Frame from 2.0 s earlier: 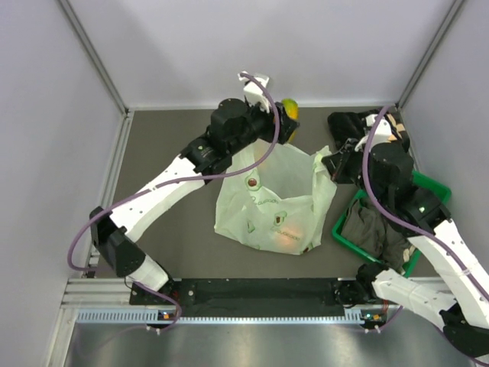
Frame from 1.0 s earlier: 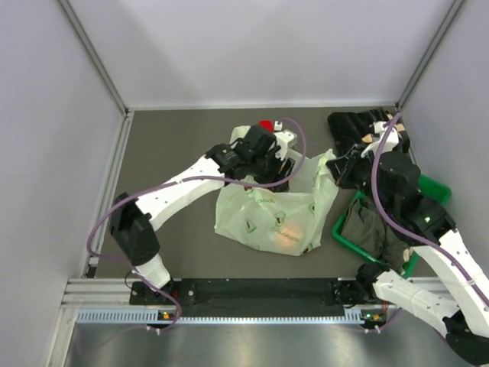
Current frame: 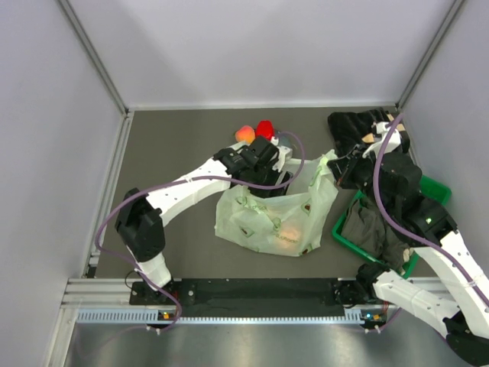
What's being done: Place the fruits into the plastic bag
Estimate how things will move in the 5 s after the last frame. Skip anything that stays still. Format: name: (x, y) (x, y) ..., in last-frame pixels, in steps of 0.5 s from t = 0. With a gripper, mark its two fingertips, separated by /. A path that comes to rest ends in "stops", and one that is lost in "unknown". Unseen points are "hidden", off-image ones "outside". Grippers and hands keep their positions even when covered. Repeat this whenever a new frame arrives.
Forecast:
pale green plastic bag: (275, 204) (275, 200) (283, 199) (306, 182) (315, 180) (312, 180) stops
yellow oblong fruit: hidden hidden hidden (255, 158) (255, 158) (255, 158) (256, 158) (256, 158) (257, 158) (256, 168) (252, 168)
robot's left gripper: (265, 197)/(283, 206) (271, 182)/(290, 192) (272, 133)/(295, 146) (216, 114)/(239, 110) (228, 135)/(246, 130) (245, 154)/(263, 150) (245, 156)/(263, 153) (247, 158)/(264, 156) (248, 158)/(264, 156) (247, 168)/(264, 167) (244, 175)/(261, 174)
robot's right gripper: (330, 161)/(330, 161) (331, 161)/(331, 161) (349, 160)/(349, 160) (383, 155)/(383, 155) (381, 154)/(381, 154) (370, 150)/(370, 150) (362, 149)/(362, 149) (361, 150)/(361, 150) stops

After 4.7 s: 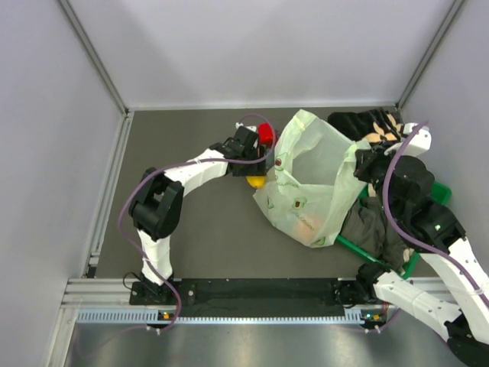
yellow oblong fruit: (255, 173) (249, 164) (247, 138) (281, 114) (325, 134) (323, 167) hidden hidden hidden hidden hidden
robot's left gripper: (247, 174)/(264, 174) (240, 171)/(257, 170) (237, 147)/(255, 149) (272, 106)/(291, 113) (324, 135)/(337, 144) (316, 173)/(329, 185) (293, 194)/(307, 204) (293, 197)/(310, 209) (294, 196)/(313, 209) (305, 174)/(325, 187) (312, 145)/(331, 163)

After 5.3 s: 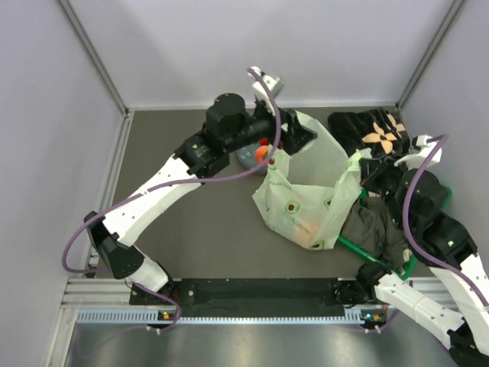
peach: (264, 155) (264, 155) (264, 155) (264, 155) (264, 156) (262, 157) (261, 157) (254, 147) (249, 138) (265, 123) (302, 126)
robot's left gripper: (294, 118)/(316, 133) (243, 111)/(268, 110) (236, 138)/(258, 134) (250, 152)/(271, 151) (254, 153)/(275, 154) (256, 152)/(273, 155) (253, 156)/(270, 159) (248, 141)/(266, 141) (240, 136)/(258, 136) (255, 121)/(271, 121) (308, 120)/(323, 125)
robot's right gripper: (362, 158)/(362, 158) (369, 162)/(369, 162) (373, 162)/(373, 162) (371, 156)/(371, 156) (367, 155)/(367, 155) (367, 155)/(367, 155) (367, 154)/(367, 154) (366, 155)/(366, 155) (355, 157)/(355, 157) stops

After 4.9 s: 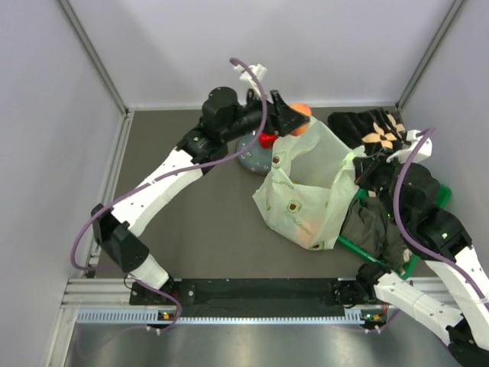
pale green plastic bag: (306, 183) (307, 187) (307, 185) (307, 185) (307, 186) (307, 186) (307, 190) (307, 193) (306, 191) (306, 185) (306, 183)
peach: (298, 119) (318, 158) hidden hidden hidden hidden hidden hidden hidden hidden hidden
robot's left gripper: (293, 115)/(308, 118) (312, 153)/(328, 160) (308, 178)/(325, 189) (297, 196)/(313, 207) (295, 198)/(315, 211) (297, 194)/(318, 206) (306, 168)/(328, 177) (310, 144)/(327, 145) (320, 134)/(328, 133) (306, 107)/(312, 108) (225, 103)/(251, 96)

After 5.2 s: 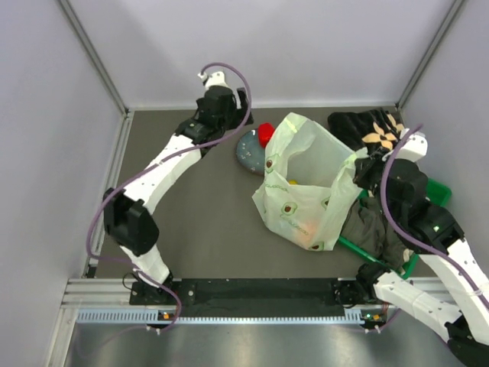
red bell pepper: (267, 135) (267, 135) (267, 135) (266, 135) (265, 134) (262, 129) (258, 114) (285, 110) (327, 140) (324, 165) (316, 177)
robot's left gripper: (223, 119)/(249, 113) (240, 129)/(263, 126) (253, 133)/(274, 128) (257, 141)/(277, 136) (260, 141)/(277, 137) (254, 136)/(273, 133) (250, 118)/(269, 114) (279, 112)/(300, 116) (317, 142)/(333, 150) (313, 170)/(330, 182) (304, 194)/(320, 204)

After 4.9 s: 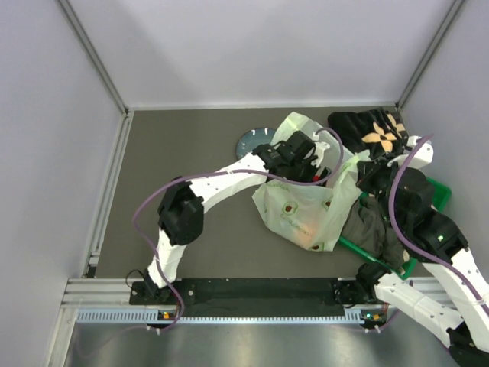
pale green plastic bag: (307, 183) (307, 183) (307, 183) (307, 187) (307, 188) (306, 184) (306, 184) (305, 183) (293, 169) (273, 150) (283, 164)
yellow oblong fruit: hidden hidden hidden (293, 186) hidden hidden hidden hidden hidden (259, 146) hidden
red bell pepper: (316, 177) hidden hidden (306, 188) (300, 178) (300, 178) (300, 178) (298, 179) (279, 168) (251, 150) (264, 170)
robot's left gripper: (305, 191)/(321, 201) (302, 200)/(318, 210) (303, 197)/(322, 208) (313, 172)/(334, 183) (311, 142)/(333, 155) (278, 107)/(297, 111) (288, 129)/(305, 131) (298, 130)/(301, 130) (284, 107)/(284, 107) (239, 84)/(239, 84) (235, 116)/(235, 116)
robot's right gripper: (360, 161)/(360, 161) (360, 161)/(360, 161) (360, 161)/(360, 161) (360, 161)/(360, 161) (361, 161)/(361, 161) (361, 161)/(361, 161) (361, 161)/(361, 161) (358, 161)/(358, 161) (347, 133)/(347, 133) (337, 103)/(337, 103) (319, 114)/(319, 114)

